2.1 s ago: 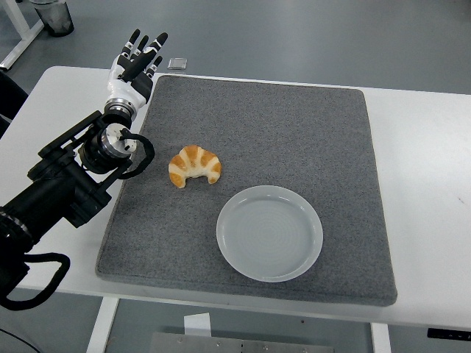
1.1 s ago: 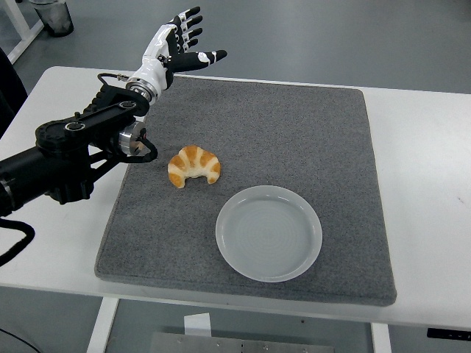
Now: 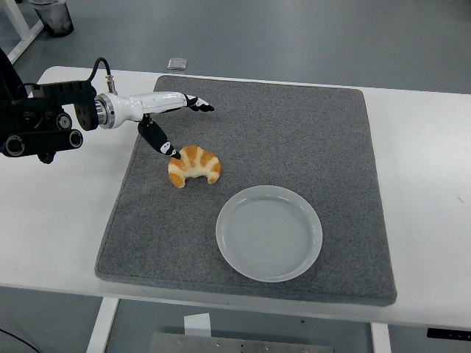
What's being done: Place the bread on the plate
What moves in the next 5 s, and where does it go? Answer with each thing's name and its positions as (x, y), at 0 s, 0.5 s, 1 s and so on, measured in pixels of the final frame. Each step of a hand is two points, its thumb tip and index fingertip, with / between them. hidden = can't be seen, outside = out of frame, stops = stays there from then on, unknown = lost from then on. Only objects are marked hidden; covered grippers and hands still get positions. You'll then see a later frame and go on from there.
croissant: (195, 165) (195, 165) (196, 165) (196, 164) (195, 164) (195, 161) (196, 148) (202, 120) (224, 54) (289, 50) (337, 100)
black and white robot hand: (180, 157)/(213, 110) (184, 176)/(218, 129) (191, 182)/(223, 137) (193, 182)/(222, 142) (202, 181)/(225, 153) (206, 176)/(223, 159) (208, 162)/(223, 151) (216, 134)/(231, 123) (239, 69)/(259, 57) (305, 70)/(332, 57) (350, 122)/(383, 114)

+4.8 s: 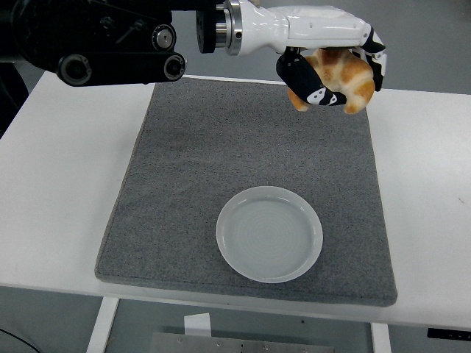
croissant: (332, 78) (344, 136) (304, 176) (278, 206) (257, 220) (258, 227) (258, 227) (259, 222) (261, 222) (264, 221) (266, 220)
black and white robot hand: (346, 100)/(378, 90) (356, 157)/(391, 152) (314, 194)/(343, 193) (285, 221)/(311, 222) (263, 234)/(287, 236) (264, 240)/(287, 242) (264, 240)/(286, 241) (265, 234)/(287, 235) (265, 236)/(298, 233) (272, 237)/(328, 217) (291, 204)/(357, 163)

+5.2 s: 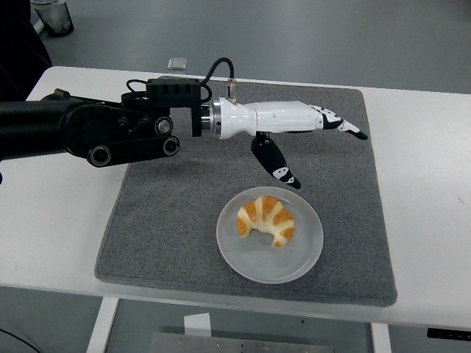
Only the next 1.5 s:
black and white robot hand: (300, 187)/(366, 138) (300, 68)/(297, 4) (237, 22)/(210, 0) (183, 23)/(151, 0)

